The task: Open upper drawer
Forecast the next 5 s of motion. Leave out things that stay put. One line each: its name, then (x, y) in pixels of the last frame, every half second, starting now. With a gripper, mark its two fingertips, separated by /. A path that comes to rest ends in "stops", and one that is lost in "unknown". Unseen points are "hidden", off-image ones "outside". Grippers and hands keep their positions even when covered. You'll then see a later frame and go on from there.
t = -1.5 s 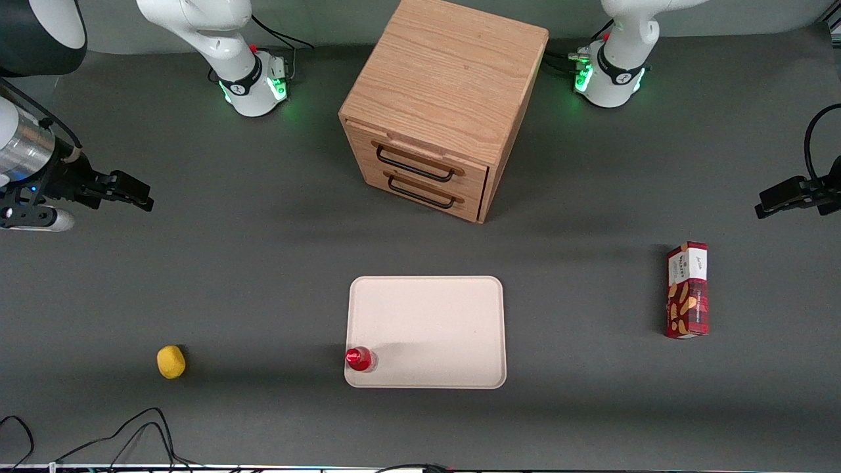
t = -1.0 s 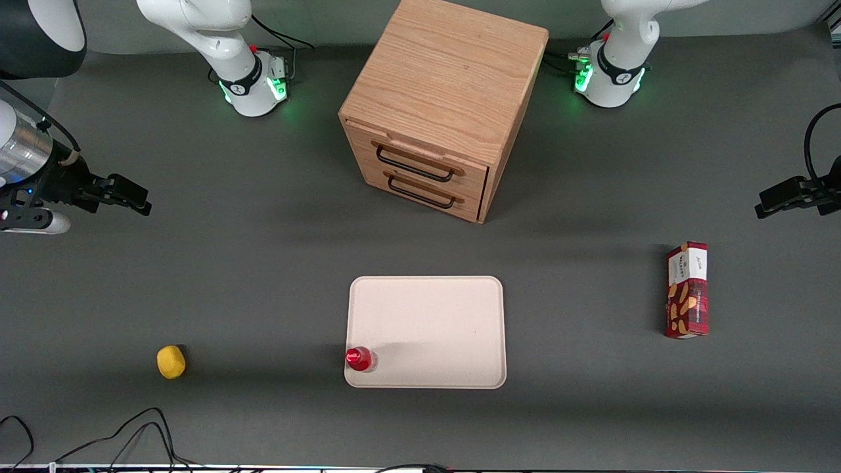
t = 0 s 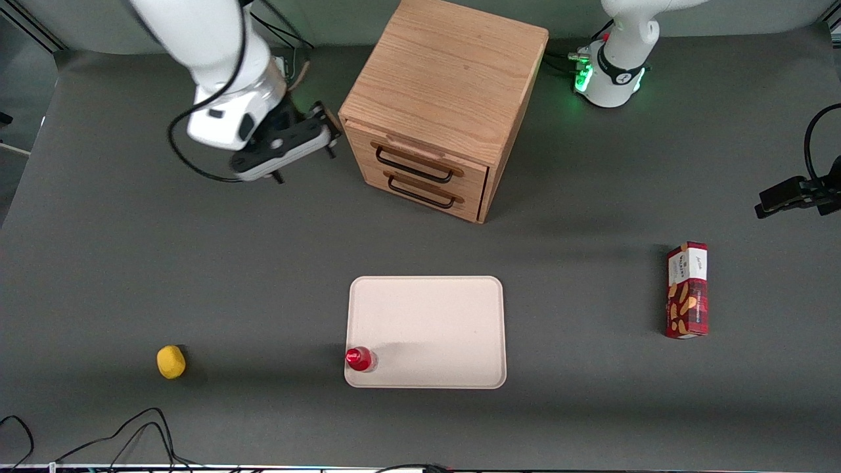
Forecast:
wooden upper drawer with black handle: (436, 117) (436, 117) (436, 117) (436, 117) (436, 117) (436, 117) (436, 117) (436, 117) (433, 124) (426, 140) (419, 156)
gripper: (282, 179)/(329, 156) (345, 169)/(384, 137) (373, 170)/(401, 131) (378, 184)/(399, 143) (384, 201)/(401, 161) (392, 206)/(409, 167) (399, 205)/(414, 167) (399, 210)/(414, 172) (394, 220)/(409, 182) (389, 236)/(406, 198) (376, 254)/(393, 215)

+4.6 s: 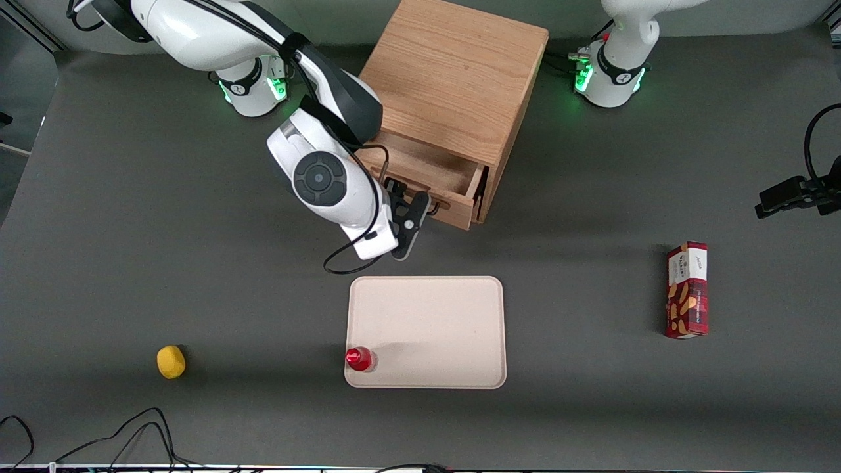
wooden upper drawer with black handle: (424, 145) (417, 161) (409, 177) (403, 190) (399, 200) (395, 208) stops
gripper: (386, 241)/(402, 203) (374, 258)/(391, 220) (359, 278)/(378, 240) (353, 291)/(373, 252) (347, 303)/(368, 264) (342, 311)/(364, 272) (341, 313)/(363, 274) (320, 320)/(349, 279) (219, 311)/(267, 281) (134, 247)/(181, 238) (104, 211)/(153, 211)

